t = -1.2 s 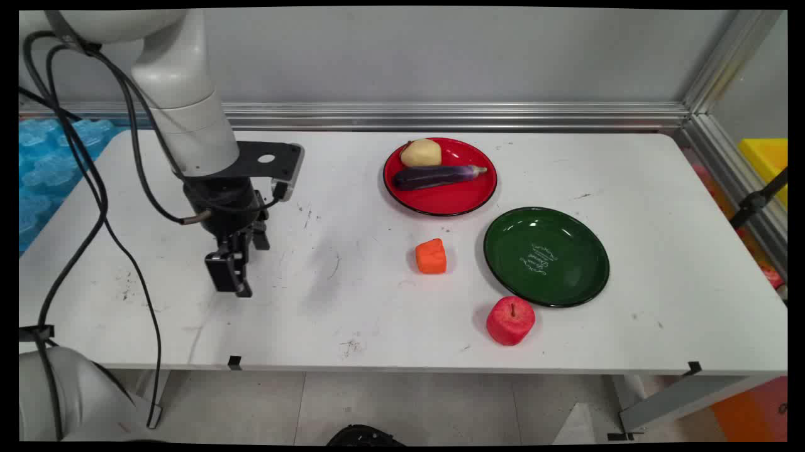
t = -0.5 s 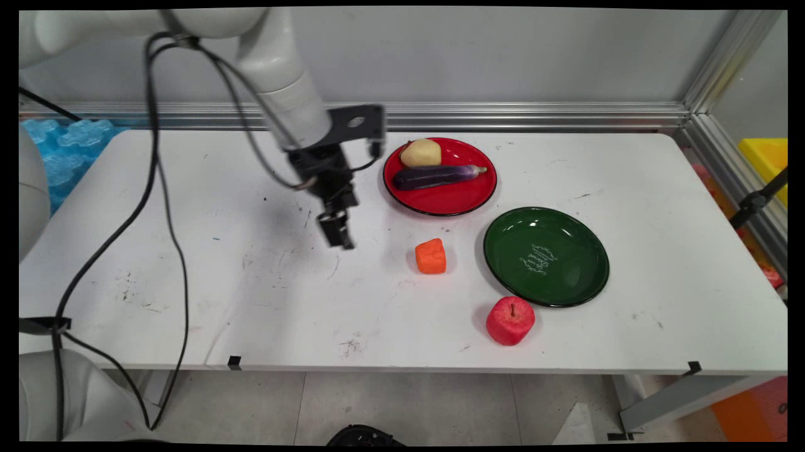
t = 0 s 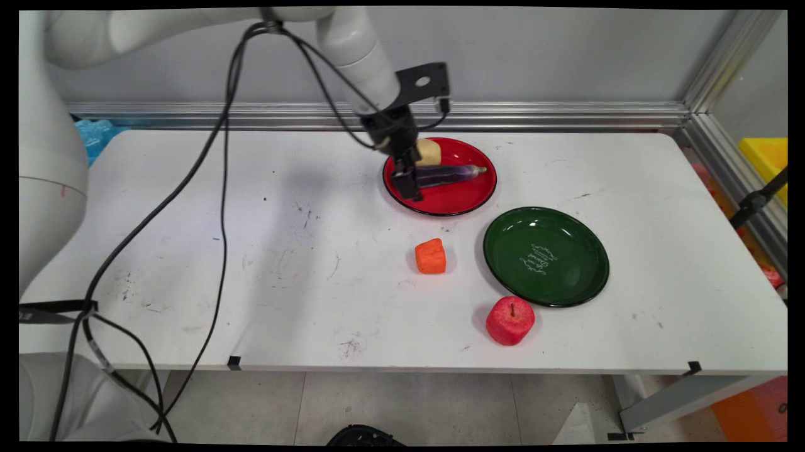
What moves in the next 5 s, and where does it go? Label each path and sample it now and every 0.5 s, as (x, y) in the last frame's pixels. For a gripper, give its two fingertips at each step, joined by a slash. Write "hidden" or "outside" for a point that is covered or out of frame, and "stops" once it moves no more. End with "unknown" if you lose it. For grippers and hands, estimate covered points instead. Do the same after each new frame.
purple eggplant: (438, 176) (438, 176) (438, 176) (438, 176) (438, 176) (438, 176) (438, 177) (450, 170) (444, 180) (415, 199) (391, 215)
black robot gripper: (416, 200)/(416, 161) (433, 191)/(431, 155) (448, 185)/(444, 152) (456, 187)/(451, 156) (457, 188)/(452, 158) (456, 186)/(452, 162) (455, 183)/(454, 169) (469, 174)/(466, 161) (464, 187)/(462, 172) (434, 208)/(434, 193) (409, 224)/(409, 209)

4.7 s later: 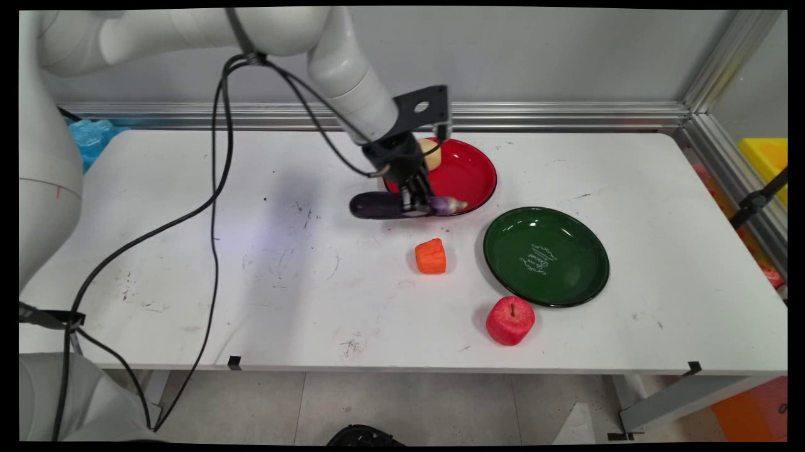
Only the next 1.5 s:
purple eggplant: (405, 205) (384, 220) (376, 232) (374, 237)
black robot gripper: (423, 215)/(423, 198) (402, 229)/(403, 214) (392, 241)/(393, 226) (390, 247)/(392, 227)

